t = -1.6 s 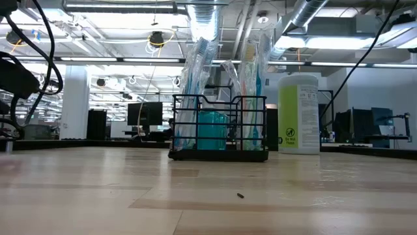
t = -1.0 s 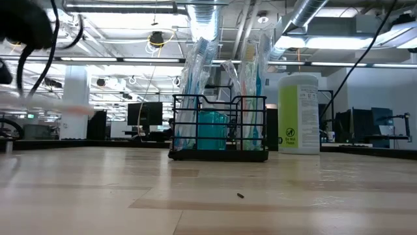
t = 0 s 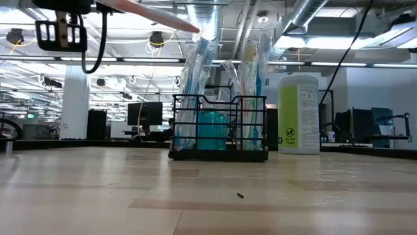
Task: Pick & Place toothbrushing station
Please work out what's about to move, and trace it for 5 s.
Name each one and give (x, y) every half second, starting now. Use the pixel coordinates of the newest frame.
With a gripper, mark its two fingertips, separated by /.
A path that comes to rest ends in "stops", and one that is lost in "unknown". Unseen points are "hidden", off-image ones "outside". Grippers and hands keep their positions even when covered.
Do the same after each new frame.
orange toothbrush in clear wrapper: (123, 5) (133, 2) (151, 1) (178, 0) (205, 0) (231, 0) hidden (253, 1) (262, 2) (244, 31) (238, 42)
robot's left gripper: outside outside outside outside outside outside outside outside outside (79, 20)/(79, 19) (78, 21)/(77, 20)
robot's right gripper: outside outside outside outside outside outside outside outside outside outside (219, 17)/(219, 18)

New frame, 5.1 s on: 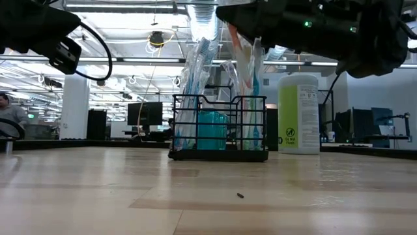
orange toothbrush in clear wrapper: (237, 43) (246, 19) (240, 4) (233, 0) hidden hidden hidden hidden (225, 1) (218, 2) (224, 3)
robot's left gripper: (78, 21)/(77, 21) (78, 22)/(77, 21) outside outside outside outside outside outside outside outside outside
robot's right gripper: (219, 13)/(219, 14) outside outside outside outside outside outside outside outside outside outside

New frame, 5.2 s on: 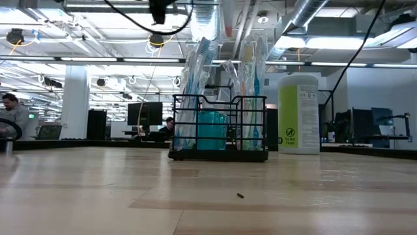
orange toothbrush in clear wrapper: (227, 3) (249, 14) (262, 38) (258, 62) (250, 83) (250, 84) (251, 82) (251, 81) (253, 84) (254, 91) (256, 98)
robot's left gripper: outside outside outside (101, 16)/(98, 12) (86, 35)/(82, 31) (96, 43)/(94, 39) (96, 43)/(94, 40) (96, 43)/(94, 40) (96, 43)/(94, 40) (97, 44)/(95, 41) (100, 37)/(99, 34)
robot's right gripper: outside outside (261, 4)/(261, 4) (256, 37)/(256, 37) (248, 63)/(248, 63) (249, 69)/(250, 71) (252, 58)/(252, 61) (251, 58)/(252, 61) (267, 34)/(269, 44) (303, 42)/(303, 51) (314, 41)/(317, 46)

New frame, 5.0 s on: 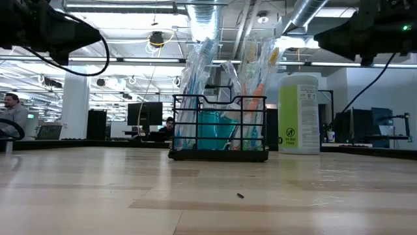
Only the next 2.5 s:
robot's left gripper: (100, 37)/(99, 34) (95, 22)/(93, 19) (96, 28)/(96, 26) (99, 36)/(98, 34) (100, 45)/(99, 45) (100, 47)/(100, 47)
robot's right gripper: (314, 41)/(317, 46) (337, 44)/(342, 49) (342, 45)/(346, 52) stops

